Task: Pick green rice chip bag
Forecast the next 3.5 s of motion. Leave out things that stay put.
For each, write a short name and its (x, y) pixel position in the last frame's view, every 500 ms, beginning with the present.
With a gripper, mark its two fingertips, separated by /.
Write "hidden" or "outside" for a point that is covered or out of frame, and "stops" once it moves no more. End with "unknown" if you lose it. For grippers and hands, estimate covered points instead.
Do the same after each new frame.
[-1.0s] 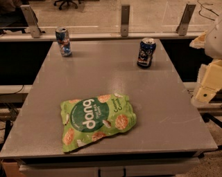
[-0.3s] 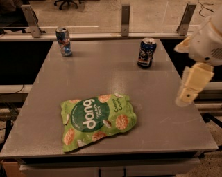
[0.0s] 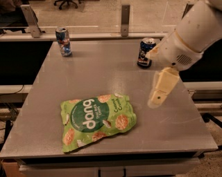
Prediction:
green rice chip bag: (97, 120) (97, 120) (97, 120) (96, 120) (98, 115) (101, 106) (107, 90) (111, 80)
robot gripper: (152, 106)/(146, 56) (132, 116)/(124, 69) (122, 126)/(113, 80) (117, 126)/(109, 92) (114, 119)/(110, 95) (116, 109)/(115, 91) (122, 95)/(122, 78) (126, 86)/(128, 70)

